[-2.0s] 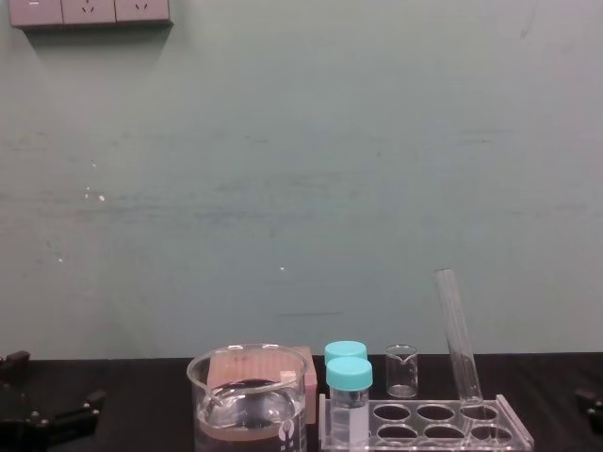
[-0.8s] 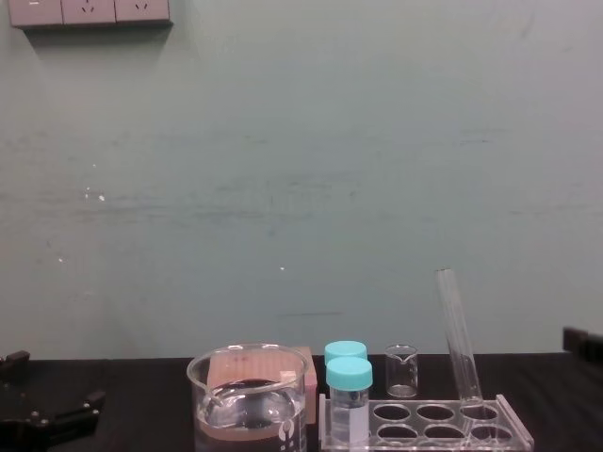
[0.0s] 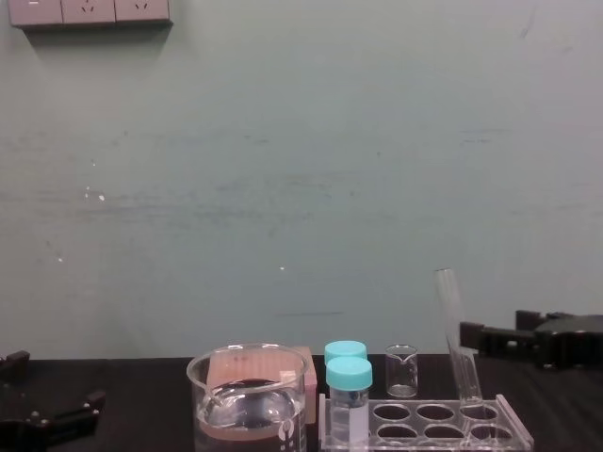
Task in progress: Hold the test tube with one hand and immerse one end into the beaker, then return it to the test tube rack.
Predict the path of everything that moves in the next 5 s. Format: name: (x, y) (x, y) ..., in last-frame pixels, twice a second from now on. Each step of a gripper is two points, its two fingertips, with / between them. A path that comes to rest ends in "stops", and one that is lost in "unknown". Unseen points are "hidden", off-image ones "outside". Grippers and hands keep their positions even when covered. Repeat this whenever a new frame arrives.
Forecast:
clear glass test tube: (465, 376) (465, 376) (465, 376) (465, 376) (469, 376) (472, 364) (474, 350) (477, 336) (498, 289) (519, 243) (525, 227)
right gripper: (464, 334)/(519, 321) (426, 340)/(479, 325) (419, 345)/(471, 327) (427, 340)/(462, 328) (438, 337)/(458, 330) (443, 323)/(461, 318) (447, 307)/(466, 301) (450, 290)/(470, 285) (473, 246)/(494, 241) (495, 201)/(517, 197) (501, 187)/(524, 183)

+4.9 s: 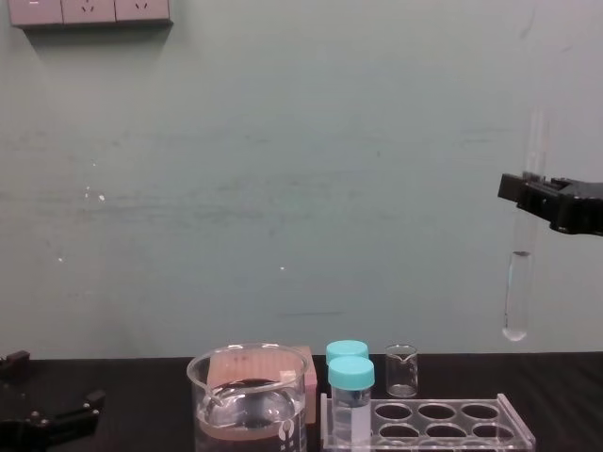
clear glass test tube: (527, 226) (520, 232) (517, 235) (480, 207) (429, 188) (320, 208) (270, 241) (261, 284) (253, 309) (249, 319) (253, 321)
right gripper: (502, 186)/(526, 182) (497, 191)/(519, 187) (493, 195)/(515, 191) (457, 167)/(479, 163) (406, 147)/(428, 144) (295, 165)/(315, 161) (245, 198)/(265, 194) (236, 243)/(255, 237) (227, 266)/(247, 260) (223, 277)/(243, 270) (227, 280)/(246, 273)

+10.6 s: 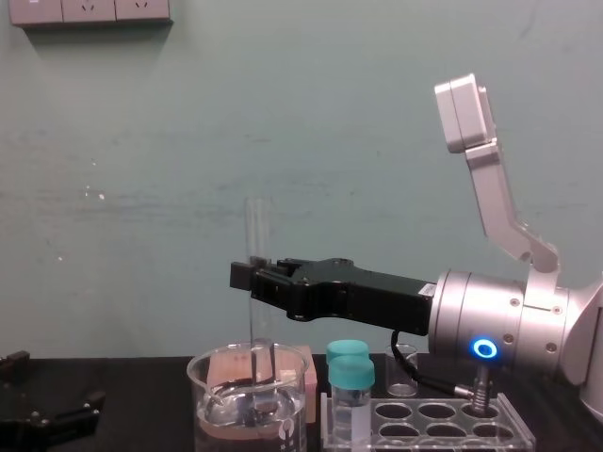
clear glass test tube: (261, 315) (271, 228) (312, 160) (481, 173) (504, 249) (489, 283) (485, 303) (482, 315) (479, 326) (474, 339) (470, 353)
right gripper: (234, 274)/(253, 267) (246, 185)/(267, 180) (290, 117)/(312, 112) (456, 131)/(477, 125) (479, 207)/(500, 202) (465, 241)/(486, 236) (459, 261)/(480, 257) (457, 272)/(477, 268) (454, 284)/(473, 279) (448, 298)/(468, 292) (443, 311)/(462, 305)

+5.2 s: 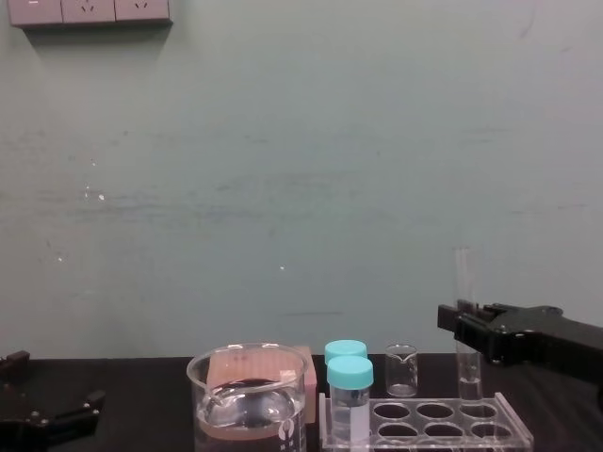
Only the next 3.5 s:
clear glass test tube: (468, 358) (466, 366) (467, 370) (467, 371) (464, 373) stops
right gripper: (441, 316)/(460, 311) (438, 327)/(457, 321) (438, 331)/(457, 325) (442, 324)/(464, 317) (455, 284)/(495, 275) (468, 245)/(527, 233) (520, 318)/(574, 306) (551, 363)/(601, 349)

